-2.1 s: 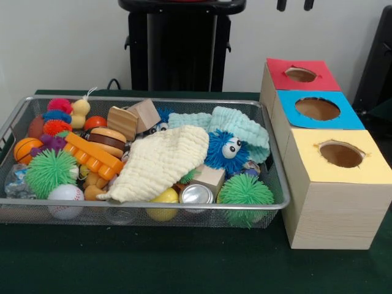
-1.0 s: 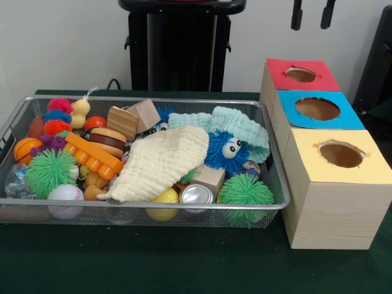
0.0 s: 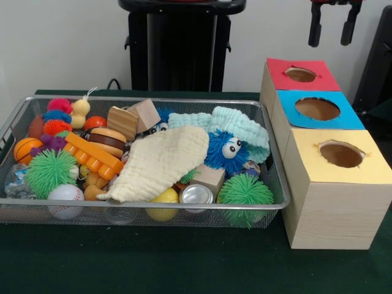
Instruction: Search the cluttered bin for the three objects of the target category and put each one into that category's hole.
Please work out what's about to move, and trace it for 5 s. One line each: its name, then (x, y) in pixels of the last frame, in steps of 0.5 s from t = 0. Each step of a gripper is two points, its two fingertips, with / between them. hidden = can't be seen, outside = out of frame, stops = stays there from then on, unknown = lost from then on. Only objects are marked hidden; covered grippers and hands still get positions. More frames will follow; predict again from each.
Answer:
gripper: (339, 48)/(317, 50) (339, 67)/(315, 69) (324, 78)/(299, 79) (272, 76)/(244, 76) (257, 70)/(228, 70) (270, 66)/(241, 67) (272, 69)/(244, 70) (255, 71)/(228, 71) (252, 69)/(225, 70) (261, 70)/(234, 72) (252, 72)/(224, 74)

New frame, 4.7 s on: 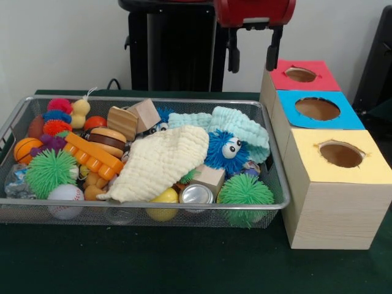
gripper: (262, 70)/(235, 72) (250, 72)/(223, 75) (233, 75)/(205, 77) (229, 74)/(201, 77) (230, 73)/(203, 75) (224, 86)/(198, 88) (225, 119)/(200, 122) (227, 120)/(204, 123) (234, 120)/(211, 123) (237, 129)/(215, 133) (233, 128)/(212, 132)

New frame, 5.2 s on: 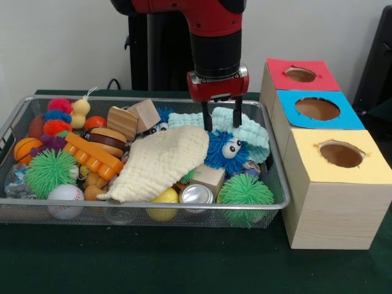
gripper: (231, 128)/(211, 132) (228, 127)/(207, 131) (223, 109)/(201, 112) (212, 80)/(188, 82) (205, 84)/(180, 85) (203, 94)/(177, 96) (213, 110)/(188, 112) (227, 142)/(204, 145) (228, 145)/(205, 148) (220, 141)/(197, 144) (219, 143)/(196, 145)

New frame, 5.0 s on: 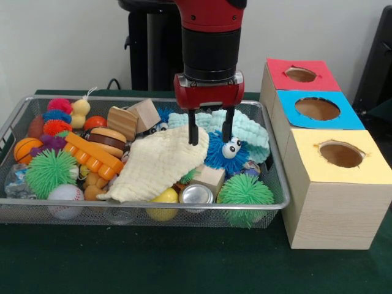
gripper: (219, 143)/(196, 145) (219, 143)/(195, 146) (215, 144)/(191, 146) (201, 144)/(177, 145) (198, 144)/(174, 145) (199, 147)/(175, 149) (206, 170)/(183, 172) (205, 176)/(183, 179) (199, 174)/(176, 176) (195, 171)/(172, 172) (195, 171)/(172, 172)

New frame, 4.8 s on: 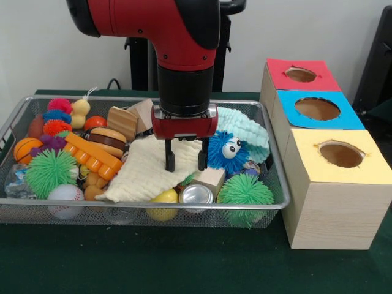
cream cloth: (159, 165) (159, 165) (159, 165) (159, 165) (160, 166) (160, 166) (160, 167) (160, 166) (161, 163) (165, 162) (171, 162)
gripper: (195, 171)/(172, 172) (195, 170)/(172, 172) (196, 170)/(173, 172) (196, 170)/(173, 172) (193, 170)/(174, 172) (181, 174)/(181, 174) (181, 174)/(181, 174) (181, 173)/(181, 173) (182, 161)/(182, 161) (182, 144)/(182, 144) (191, 137)/(191, 137)

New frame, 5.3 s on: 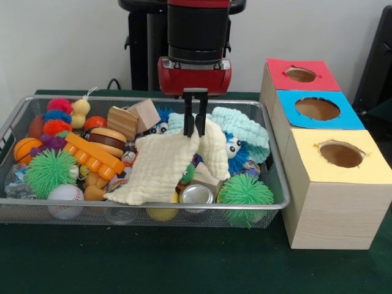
cream cloth: (174, 162) (174, 162) (174, 162) (174, 162) (174, 161) (178, 156) (186, 147) (194, 135) (202, 124) (209, 114) (212, 110)
gripper: (191, 137)/(191, 137) (191, 137)/(191, 137) (191, 137)/(191, 137) (191, 136)/(191, 136) (191, 134)/(191, 134) (190, 125)/(190, 125) (190, 108)/(190, 108) (198, 93)/(198, 93) (206, 81)/(206, 81) (211, 73)/(211, 73) (214, 65)/(214, 65)

